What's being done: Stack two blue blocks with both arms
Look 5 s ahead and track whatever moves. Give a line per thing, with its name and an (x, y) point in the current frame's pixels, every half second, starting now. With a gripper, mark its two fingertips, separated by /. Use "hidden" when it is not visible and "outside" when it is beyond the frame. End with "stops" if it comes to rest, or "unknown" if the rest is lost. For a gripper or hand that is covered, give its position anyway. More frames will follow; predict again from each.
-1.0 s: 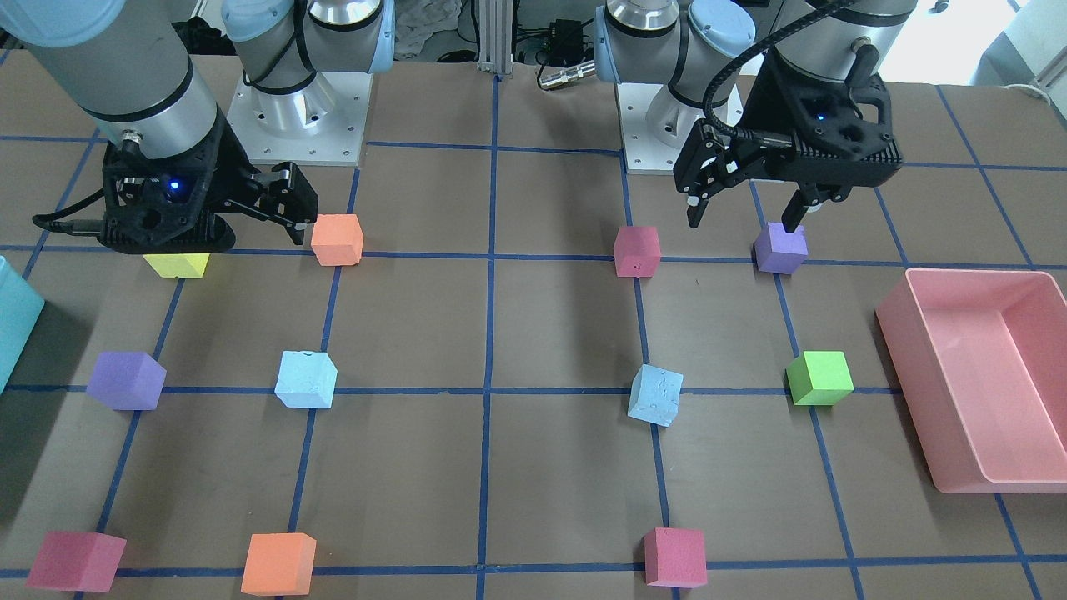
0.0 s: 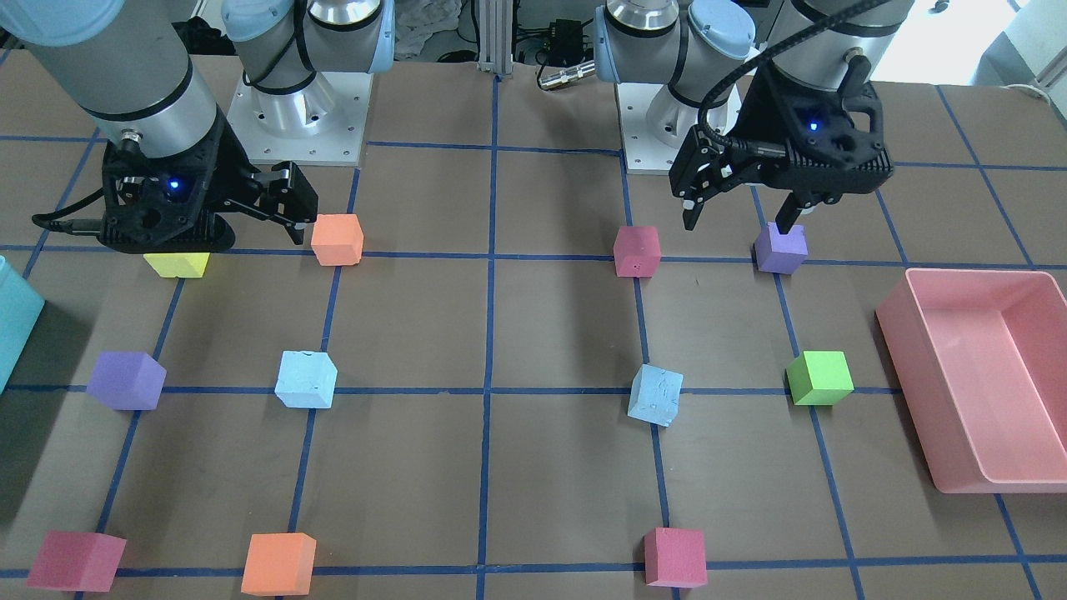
light blue block: (305, 378) (305, 378) (305, 378) (305, 378) (354, 361) (425, 336) (482, 317) hidden (493, 302) stops
light blue block: (655, 395) (655, 395) (655, 395) (655, 395) (657, 398) (659, 402) (663, 405) (672, 401) (628, 357) (562, 316) (529, 297)
robot's left gripper: (763, 243)/(682, 240) (730, 319)/(658, 313) (706, 377)/(641, 370) (691, 394)/(631, 387) (681, 395)/(625, 386) (675, 397)/(629, 389) (678, 404)/(643, 399) (691, 399)/(655, 394) (649, 356)/(613, 352) (549, 297)/(514, 295) (519, 279)/(486, 280)
robot's right gripper: (299, 237)/(212, 239) (303, 255)/(218, 257) (329, 358)/(258, 361) (344, 382)/(284, 385) (350, 391)/(312, 393) (458, 355)/(421, 358) (505, 313)/(471, 316) (520, 308)/(468, 314) (482, 270)/(409, 274) (342, 223)/(258, 216) (321, 224)/(235, 218)

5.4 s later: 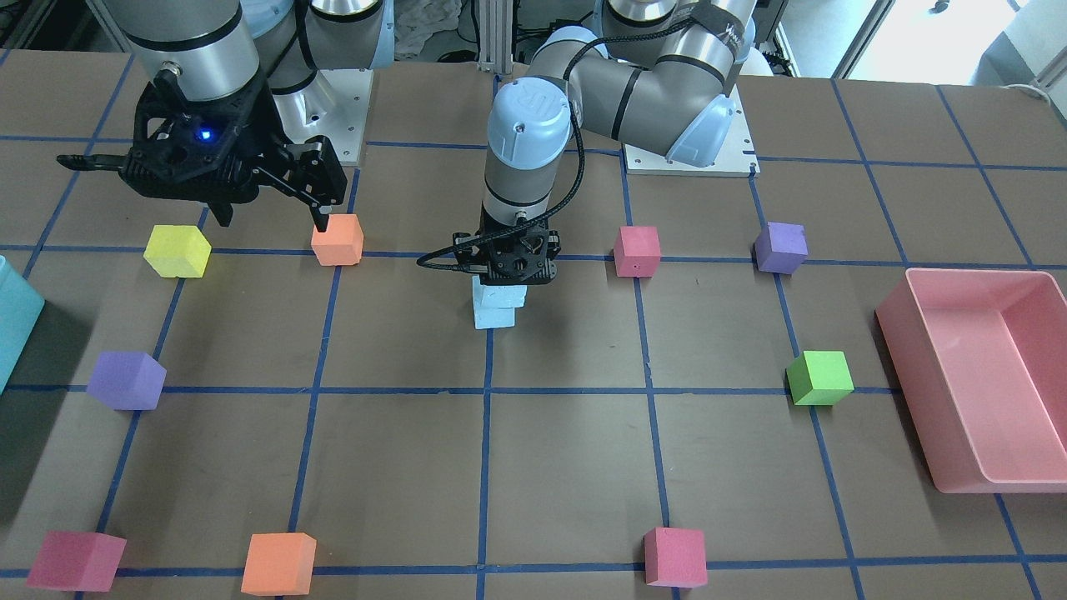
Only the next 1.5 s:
robot's left gripper: (516, 281)/(484, 282) (525, 284)/(472, 286) (546, 286)/(481, 286) (675, 272)/(601, 268)

